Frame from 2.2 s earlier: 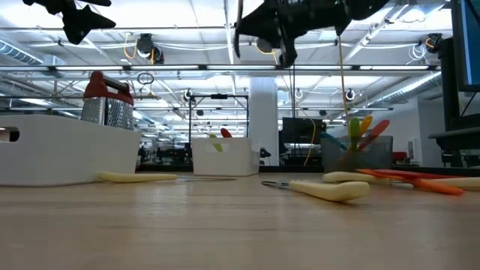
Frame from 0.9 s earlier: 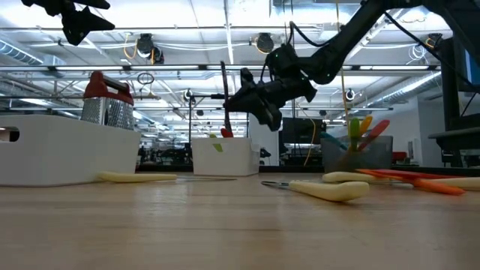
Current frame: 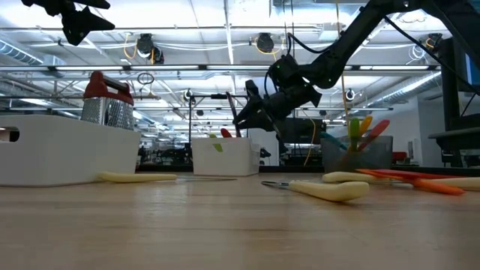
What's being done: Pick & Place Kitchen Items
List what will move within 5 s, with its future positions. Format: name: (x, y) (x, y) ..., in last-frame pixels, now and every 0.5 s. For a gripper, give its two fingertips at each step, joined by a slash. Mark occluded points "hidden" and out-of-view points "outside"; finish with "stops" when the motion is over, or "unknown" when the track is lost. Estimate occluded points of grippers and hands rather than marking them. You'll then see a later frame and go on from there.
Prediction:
dark brown knife: (236, 130) (227, 148) stops
robot's left gripper: (116, 29)/(110, 9) (116, 29)/(110, 9) (116, 29)/(111, 10) (115, 38)/(110, 22) (115, 38)/(110, 22) (116, 40)/(113, 26) stops
robot's right gripper: (233, 121)/(235, 125) (231, 118)/(236, 128) (230, 68)/(232, 78) outside outside/(293, 4) (397, 45)/(395, 50) (458, 110)/(454, 111) (453, 153)/(451, 154) (436, 158)/(434, 158) (445, 157)/(424, 158) (448, 167)/(428, 167)

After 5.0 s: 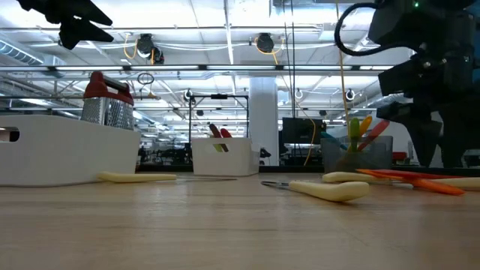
red spatula: (422, 175) (418, 175) (416, 175) (420, 157) (416, 72) (306, 2) (305, 27) (326, 71) (343, 104) (354, 133) (354, 146)
robot's right gripper: (448, 167)/(428, 167) (455, 180)/(435, 179) (451, 195)/(445, 193) (433, 167)/(430, 167) (430, 80)/(427, 84) outside (299, 29)/(300, 31) (320, 72)/(321, 74) (336, 102)/(338, 104) (346, 121)/(349, 124) (341, 110)/(346, 118)

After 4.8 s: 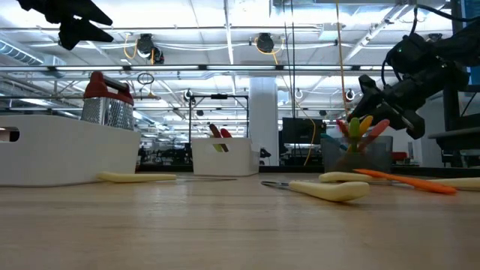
robot's right gripper: (347, 121)/(351, 126) (331, 79)/(332, 88) (324, 36)/(323, 42) (324, 2)/(324, 3) (347, 27)/(347, 27) (373, 58)/(373, 58) (391, 69)/(391, 69) (415, 100)/(415, 100) (430, 110)/(431, 110) (402, 109)/(422, 115) (388, 132)/(416, 135)

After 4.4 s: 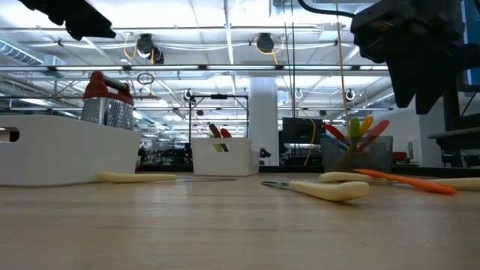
orange spoon: (407, 181) (407, 181) (407, 181) (407, 180) (407, 177) (408, 174) (401, 161) (363, 82) (325, 16) (326, 29) (338, 59)
robot's right gripper: (405, 109)/(422, 114) (388, 128)/(417, 132) (383, 160)/(411, 161) (387, 179)/(412, 180) (389, 185)/(402, 186) (385, 179)/(391, 180) (381, 169)/(386, 170) (342, 104)/(344, 106) (300, 16)/(301, 19) (341, 56)/(342, 58) (346, 69)/(348, 70)

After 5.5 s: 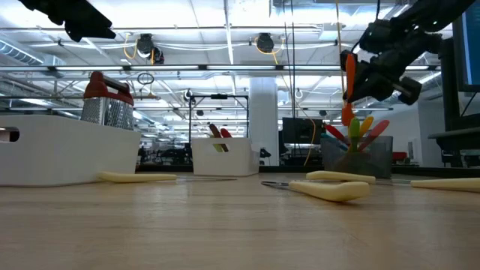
orange spoon: (349, 90) (348, 112) (346, 134) (346, 146) stops
robot's left gripper: (118, 38)/(113, 27) (118, 38)/(113, 27) (118, 38)/(113, 27) (117, 38)/(113, 26) (119, 35)/(117, 20) (121, 34)/(120, 20) (121, 34)/(121, 20) (112, 20)/(106, 4) (73, 6)/outside (73, 16)/outside (77, 20)/(64, 1)
robot's right gripper: (343, 98)/(345, 99) (340, 119)/(343, 121) (336, 119)/(343, 124) (325, 97)/(332, 105) (329, 43)/(331, 49) (336, 9)/(336, 9) outside outside (367, 17)/(367, 17) (444, 63)/(444, 63) (456, 97)/(470, 102)

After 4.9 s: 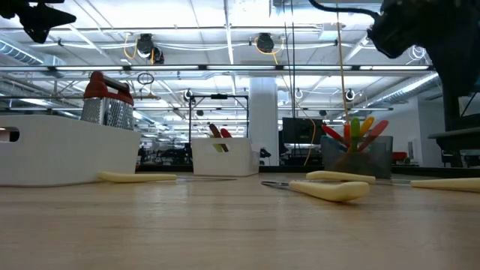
cream-handled knife: (431, 183) (431, 183) (431, 183) (437, 183) (443, 183) (403, 141) (319, 46) (283, 10) hidden hidden hidden
cream-handled knife: (371, 178) (371, 178) (371, 178) (382, 178) (392, 177) stops
robot's left gripper: (77, 20)/(64, 1) (77, 20)/(64, 1) (78, 22)/(67, 4) (78, 21)/(67, 3) (78, 21)/(66, 1) (80, 10)/outside (80, 6)/outside outside outside outside outside
robot's right gripper: (455, 89)/(464, 95) (463, 138)/outside (475, 183)/outside outside outside (438, 142)/(445, 150) (329, 35)/(331, 48) outside outside outside outside

